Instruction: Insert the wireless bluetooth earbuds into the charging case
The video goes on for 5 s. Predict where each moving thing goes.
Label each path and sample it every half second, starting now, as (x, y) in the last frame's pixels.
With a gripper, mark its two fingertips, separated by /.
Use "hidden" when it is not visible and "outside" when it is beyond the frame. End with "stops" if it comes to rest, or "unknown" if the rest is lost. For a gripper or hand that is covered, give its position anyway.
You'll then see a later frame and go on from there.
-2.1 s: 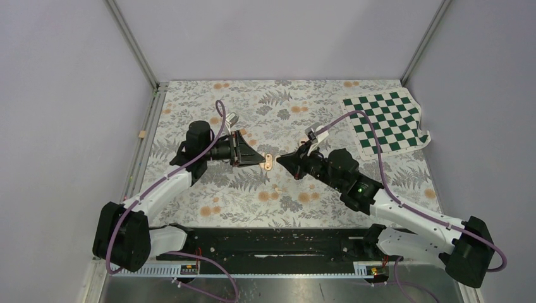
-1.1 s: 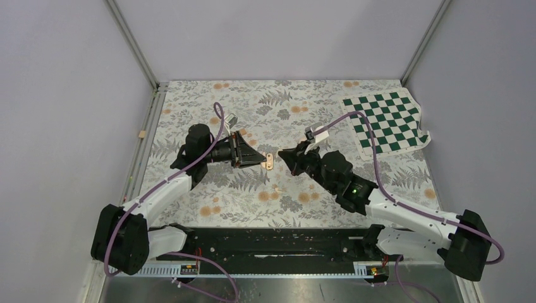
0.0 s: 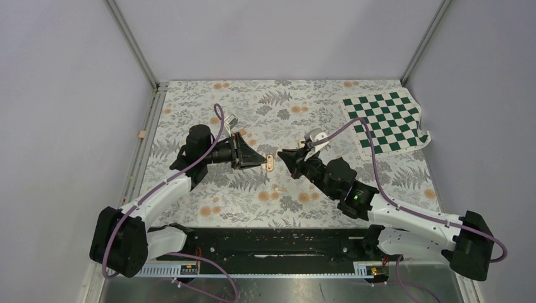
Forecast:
open beige charging case: (268, 163) (268, 168) (268, 172) (268, 175) (267, 179) (268, 187) (269, 191) (274, 184) (280, 174) (281, 170) (281, 169)
beige earbud: (279, 151) (281, 156) (282, 161) (281, 168) (279, 174) (278, 175) (279, 175) (281, 169) (287, 160) stops
robot's left gripper: (266, 162)/(267, 160) (265, 165)/(266, 164) (265, 170)/(266, 169) (265, 173)/(266, 172) (265, 176)/(265, 176) (266, 187)/(266, 188) (267, 188)/(267, 189) (272, 181)/(273, 181) (277, 170)/(278, 169) stops
robot's right gripper: (280, 151)/(280, 151) (279, 157)/(279, 157) (283, 160)/(283, 160) (281, 168)/(281, 168) (280, 174)/(280, 174) (279, 173)/(279, 173) (279, 175)/(279, 175) (280, 170)/(280, 170) (288, 160)/(288, 160) stops

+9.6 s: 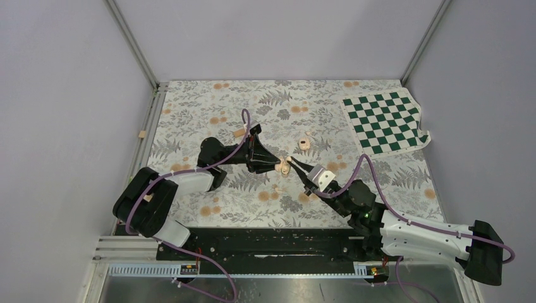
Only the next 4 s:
open beige charging case: (283, 168) (283, 168) (283, 168) (283, 168) (283, 168) (280, 169) (276, 169) (270, 175) (265, 182)
beige earbud: (289, 159) (288, 158) (289, 159) (290, 160) (287, 164) (298, 190) (314, 226) (317, 232) (317, 232)
robot's left gripper: (282, 165)/(281, 162) (282, 165)/(281, 162) (282, 165)/(281, 162) (282, 165)/(282, 162) (282, 165)/(282, 162) (282, 165)/(282, 162) (274, 166)/(276, 164) (267, 177)/(269, 175) (263, 179)/(266, 177)
robot's right gripper: (289, 159)/(289, 158) (289, 158)/(289, 158) (290, 159)/(290, 158) (288, 161)/(292, 157) (286, 163)/(293, 155) (289, 162)/(299, 152) (318, 168)/(331, 164) (324, 197)/(339, 196) (320, 196)/(340, 196)

